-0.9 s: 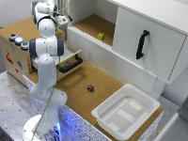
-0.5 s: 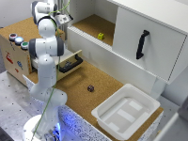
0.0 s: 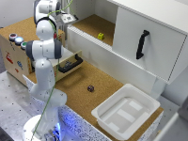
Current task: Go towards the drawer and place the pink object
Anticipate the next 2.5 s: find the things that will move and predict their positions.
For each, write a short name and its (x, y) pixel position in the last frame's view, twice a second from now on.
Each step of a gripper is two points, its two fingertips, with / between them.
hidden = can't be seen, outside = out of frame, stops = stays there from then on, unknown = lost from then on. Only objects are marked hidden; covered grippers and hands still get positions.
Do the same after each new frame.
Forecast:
pink block: (54, 36) (55, 42) (55, 48) (56, 53) (57, 55) (59, 56)
gripper: (57, 31)/(54, 32) (59, 38)/(55, 39) (59, 45)/(56, 47) (60, 49)/(57, 51) (61, 52)/(58, 54) (62, 51)/(59, 53)

